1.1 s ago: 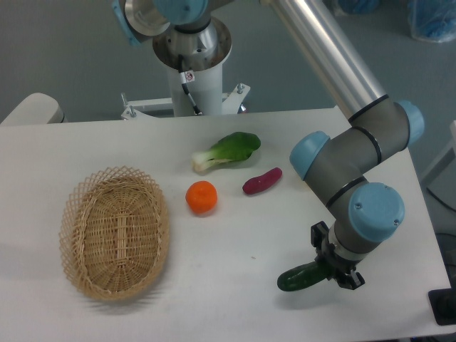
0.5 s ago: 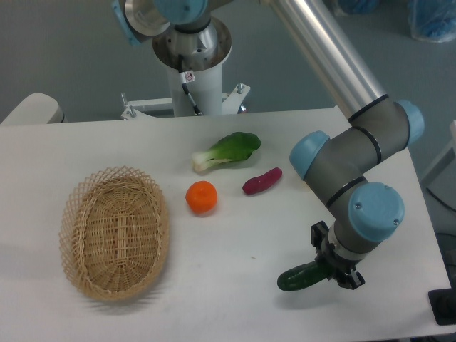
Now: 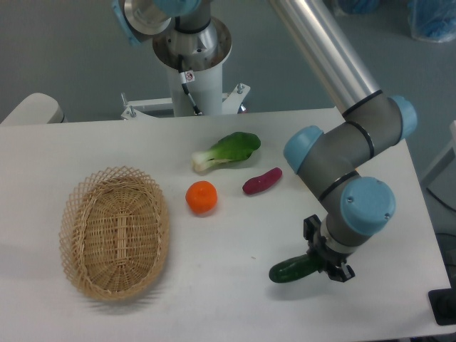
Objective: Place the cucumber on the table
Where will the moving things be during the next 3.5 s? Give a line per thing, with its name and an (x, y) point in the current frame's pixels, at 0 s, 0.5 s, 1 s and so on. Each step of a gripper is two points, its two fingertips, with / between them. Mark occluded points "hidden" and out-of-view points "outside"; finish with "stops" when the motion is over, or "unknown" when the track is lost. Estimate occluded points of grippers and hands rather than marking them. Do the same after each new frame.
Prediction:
green cucumber: (305, 265) (278, 261) (257, 253) (245, 253) stops
gripper: (320, 265)/(313, 255) (290, 265)/(284, 254) (269, 255)/(266, 243) (254, 264)/(250, 243) (255, 278)/(245, 240) (280, 282)/(266, 243) (319, 282)/(298, 244) (337, 280)/(315, 244)

